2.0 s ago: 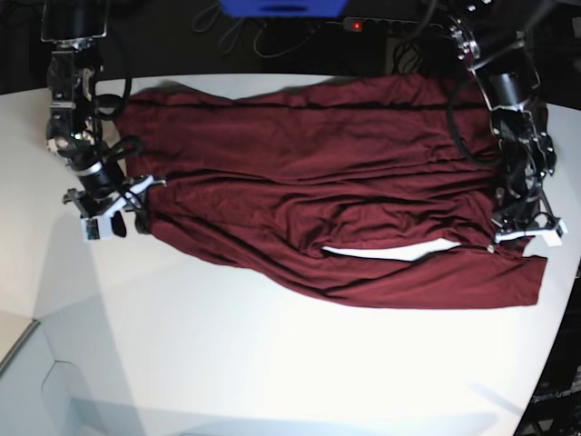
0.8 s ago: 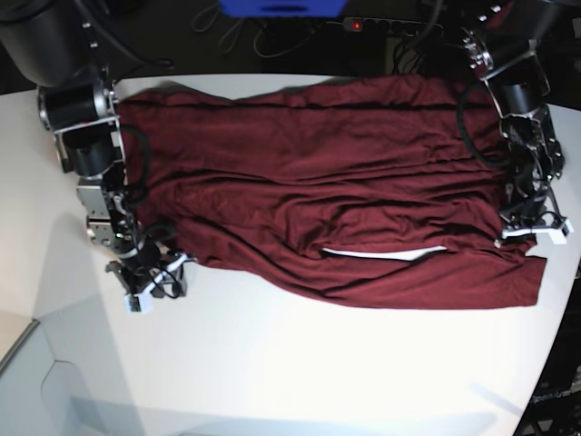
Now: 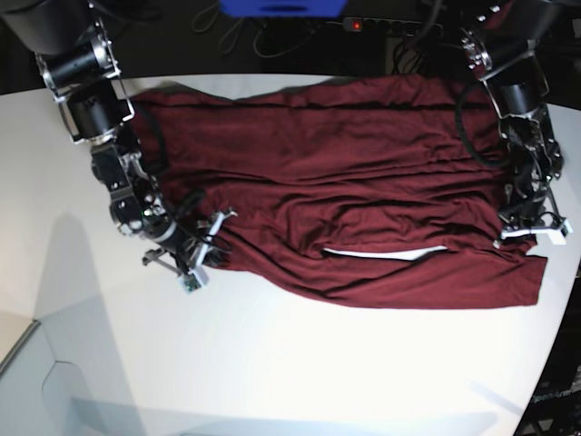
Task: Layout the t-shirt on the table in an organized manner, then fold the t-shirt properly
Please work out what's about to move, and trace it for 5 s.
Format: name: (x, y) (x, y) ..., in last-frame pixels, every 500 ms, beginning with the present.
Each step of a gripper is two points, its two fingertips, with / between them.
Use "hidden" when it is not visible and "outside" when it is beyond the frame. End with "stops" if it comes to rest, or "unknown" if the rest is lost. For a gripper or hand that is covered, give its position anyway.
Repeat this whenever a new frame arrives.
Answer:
dark red long-sleeved t-shirt: (336, 183) (331, 201) (323, 209) (316, 216) (314, 217) (313, 217) (295, 225) stops
robot's left gripper: (514, 245)/(514, 245) (514, 247)/(514, 247) (522, 285)/(522, 285) (458, 313)/(458, 313) (467, 317)/(467, 317) (473, 315)/(473, 315) (465, 303)/(465, 304) (426, 302)/(426, 302) (460, 299)/(460, 299) (467, 337)/(466, 337) (414, 291)/(414, 291)
robot's right gripper: (217, 263)/(216, 264) (194, 292)/(193, 292) (148, 309)/(147, 309) (153, 312)/(152, 312) (146, 331)/(145, 331) (183, 304)/(182, 304) (146, 309)/(145, 310) (147, 334)/(146, 334) (121, 311)/(120, 311) (104, 292)/(103, 292) (96, 289)/(95, 289)

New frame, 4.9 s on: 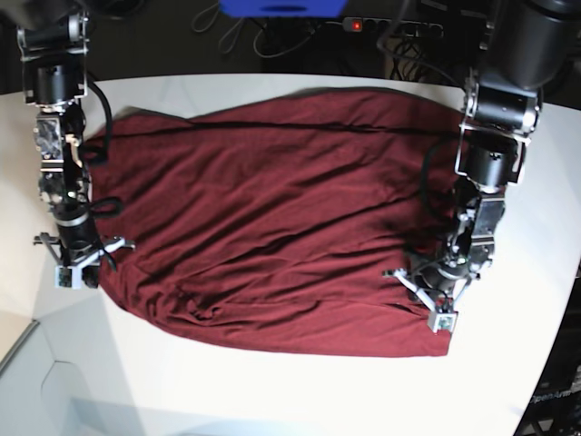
robot's left gripper: (410, 300)/(410, 300) (442, 298)/(442, 298) (451, 360)/(451, 360) (448, 299)/(447, 299) (450, 284)/(450, 284) (456, 323)/(456, 323) (449, 325)/(449, 325) (459, 261)/(459, 261) (433, 174)/(433, 174) (459, 127)/(459, 127) (454, 139)/(454, 139)
robot's right gripper: (95, 289)/(94, 289) (97, 278)/(96, 277) (92, 273)/(91, 273) (155, 263)/(154, 263) (150, 267)/(149, 267) (143, 279)/(142, 280) (138, 262)/(137, 262) (158, 172)/(157, 172) (162, 152)/(161, 152) (163, 150)/(162, 150) (163, 143)/(162, 144)

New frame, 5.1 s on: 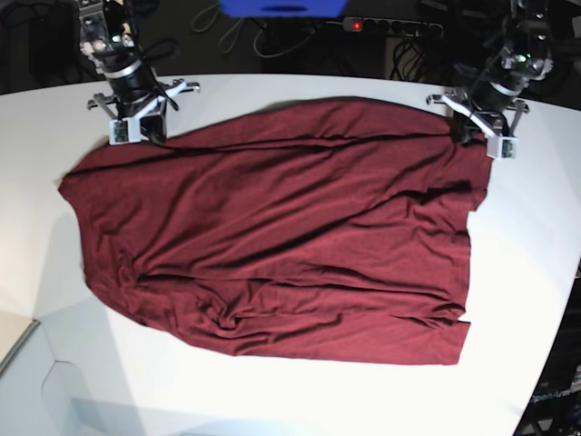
dark red long-sleeved t-shirt: (285, 233) (288, 229) (290, 226) (290, 226) (290, 226) (289, 225) (287, 222) stops
robot's left gripper: (454, 142)/(453, 142) (481, 135)/(481, 135) (504, 104)/(504, 104) (510, 129)/(510, 129) (502, 170)/(502, 170) (491, 180)/(490, 180) stops
robot's right gripper: (163, 143)/(161, 144) (162, 145)/(161, 145) (162, 147)/(161, 147) (162, 151)/(161, 151) (163, 151)/(162, 151) (144, 165)/(143, 165) (141, 133)/(140, 133) (158, 143)/(156, 144) (206, 130)/(205, 130) (202, 87)/(201, 87) (215, 106)/(214, 106)

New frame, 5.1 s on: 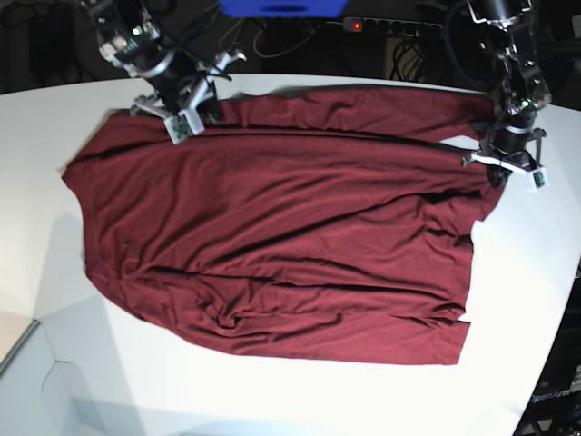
robot's left gripper: (492, 181)/(492, 181) (492, 181)/(492, 181) (492, 181)/(492, 181) (492, 182)/(492, 182) (489, 195)/(489, 195) (491, 205)/(491, 205) (494, 193)/(494, 193) (492, 180)/(492, 180) (499, 181)/(498, 182) (524, 145)/(501, 150) (525, 152)/(502, 158)
robot's right gripper: (222, 121)/(221, 121) (217, 125)/(216, 126) (209, 99)/(208, 100) (203, 86)/(202, 87) (205, 56)/(204, 57) (204, 74)/(203, 75) (215, 128)/(214, 128) (215, 107)/(214, 108) (215, 100)/(214, 100) (217, 111)/(216, 112) (216, 119)/(215, 119)

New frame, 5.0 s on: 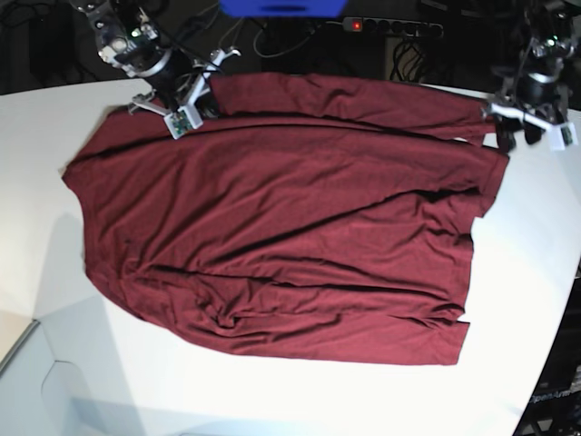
dark red long-sleeved t-shirt: (282, 215) (282, 215) (282, 215) (283, 216) (285, 216) (286, 217) (288, 219) (290, 221) (291, 226) stops
robot's left gripper: (525, 152)/(502, 158) (470, 240)/(447, 246) (453, 252)/(431, 256) (462, 278)/(439, 280) (478, 282)/(456, 284) (502, 312)/(479, 317) (470, 249)/(447, 252) (486, 263)/(464, 268) (492, 263)/(470, 268) (495, 283)/(471, 286) (507, 211)/(484, 216)
robot's right gripper: (216, 119)/(215, 119) (189, 205)/(187, 206) (181, 216)/(180, 216) (170, 225)/(169, 225) (153, 235)/(152, 235) (153, 237)/(152, 237) (163, 236)/(162, 236) (157, 243)/(156, 243) (142, 250)/(141, 250) (129, 254)/(128, 254) (138, 186)/(137, 186)

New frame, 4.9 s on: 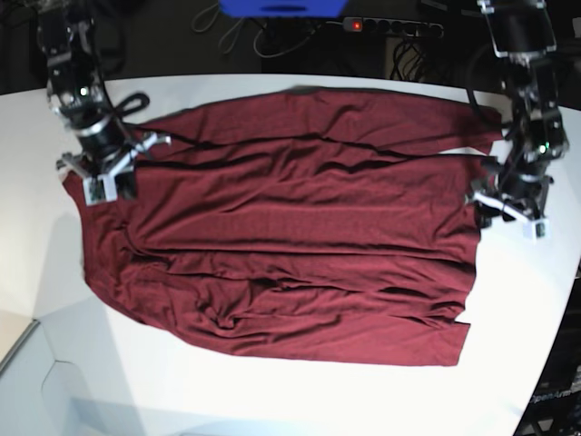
robot's left gripper: (502, 228)/(479, 233) (523, 153)/(500, 158) (518, 136)/(496, 143) (495, 137)/(478, 141) (507, 155)/(505, 155) (511, 160)/(509, 160) (511, 159)/(509, 160) (511, 159)/(509, 159) (511, 160)/(510, 160) (512, 163)/(510, 163) (530, 156)/(528, 156)
robot's right gripper: (134, 204)/(133, 205) (146, 157)/(145, 158) (152, 143)/(151, 143) (153, 138)/(152, 138) (154, 136)/(153, 136) (157, 134)/(149, 135) (160, 127)/(137, 130) (158, 130)/(143, 132) (155, 128)/(153, 128) (130, 152)/(128, 153) (142, 143)/(140, 143)

